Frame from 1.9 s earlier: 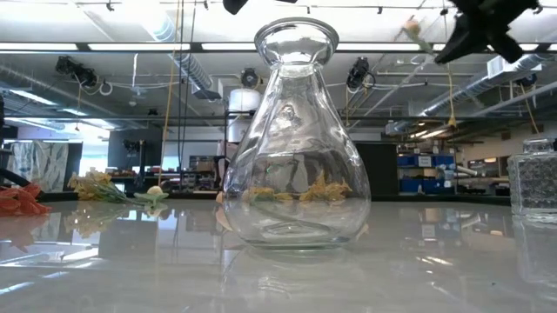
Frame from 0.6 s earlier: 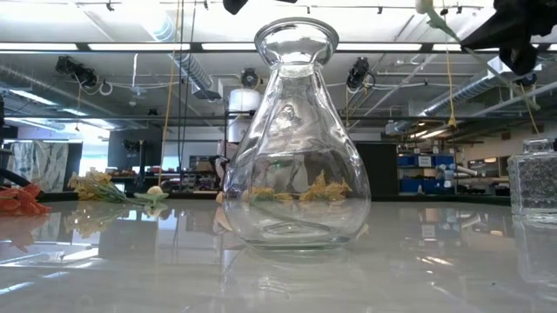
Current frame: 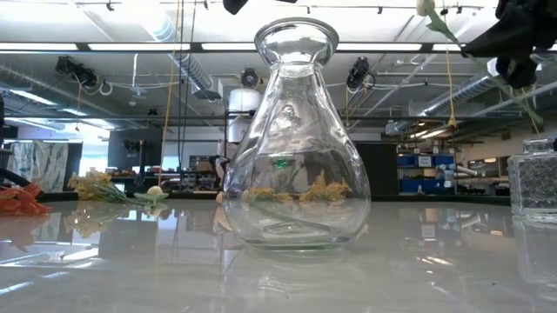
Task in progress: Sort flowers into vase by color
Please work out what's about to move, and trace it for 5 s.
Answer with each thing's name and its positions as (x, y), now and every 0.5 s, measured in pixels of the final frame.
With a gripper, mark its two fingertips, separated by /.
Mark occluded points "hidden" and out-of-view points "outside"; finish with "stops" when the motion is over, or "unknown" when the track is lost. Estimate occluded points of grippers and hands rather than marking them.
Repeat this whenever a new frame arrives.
peach tulip with green stem: (476, 59) (474, 63) (473, 68) (472, 72) (474, 74) (478, 76) (478, 78) (478, 79) (480, 82) stops
robot's right gripper: (463, 55)/(463, 55) (462, 60)/(462, 60) (463, 70)/(463, 70) (465, 72)/(465, 72) (472, 75)/(472, 75) (474, 74)/(474, 74) (474, 72)/(474, 73) (478, 67)/(476, 74) (486, 63)/(482, 72) (498, 32)/(492, 43) outside/(484, 10)

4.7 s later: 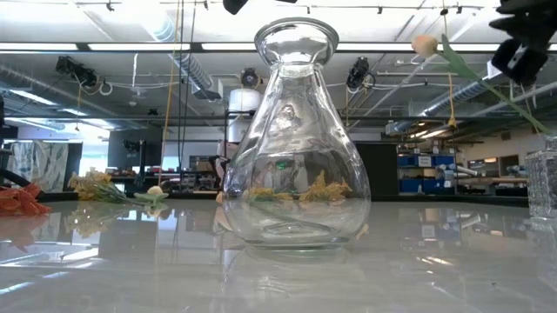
robot's left gripper: outside outside outside outside outside outside outside (276, 22)/outside (172, 94)/(196, 91) (140, 100)/(160, 104) (122, 91)/(142, 94)
robot's right gripper: (498, 15)/(492, 27) outside outside outside outside outside outside outside outside stops

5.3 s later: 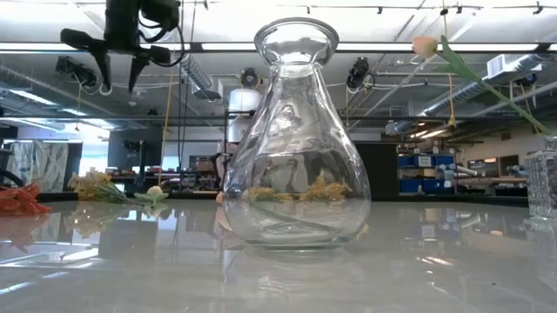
yellow flower bunch with green stem: (270, 195) (270, 195) (270, 195) (270, 195) (270, 195) (270, 195) (270, 195) (270, 195) (272, 194) (275, 194) (288, 183)
robot's left gripper: (112, 90)/(131, 93) (153, 124)/(171, 120) (203, 150)/(218, 140) (248, 155)/(262, 145) (261, 161)/(277, 156) (256, 170)/(273, 168) (259, 172)/(277, 170) (263, 186)/(280, 184) (263, 197)/(281, 195) (266, 202)/(282, 201) (276, 200)/(278, 200)

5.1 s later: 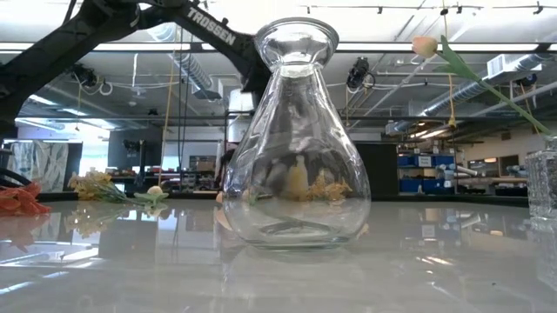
yellow flower bunch with green stem: (291, 181) hidden hidden hidden hidden hidden hidden (247, 4) hidden hidden hidden
robot's left gripper: (283, 192)/(284, 192) (300, 116)/(300, 116) (307, 30)/(308, 29) outside outside outside outside outside outside outside outside

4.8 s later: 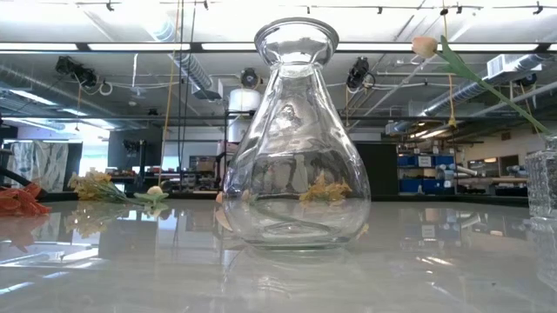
yellow flower bunch with green stem: hidden hidden hidden hidden (291, 20) (297, 33) (292, 39) (286, 40) (286, 44) (285, 76) (285, 97)

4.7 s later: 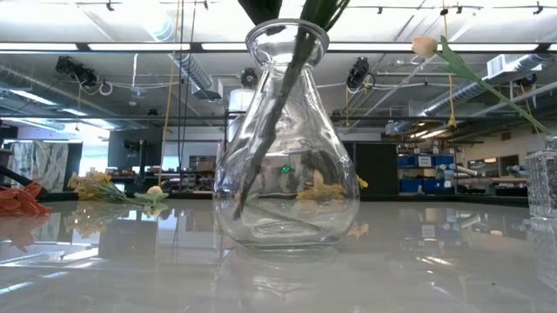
robot's left gripper: outside outside outside (292, 28)/(290, 15) (283, 38)/(285, 30) (266, 52)/(272, 46) (309, 89)/(316, 81) (313, 140)/(323, 135) (314, 162)/(324, 157) (325, 179)/(336, 175) (322, 183)/(332, 180)

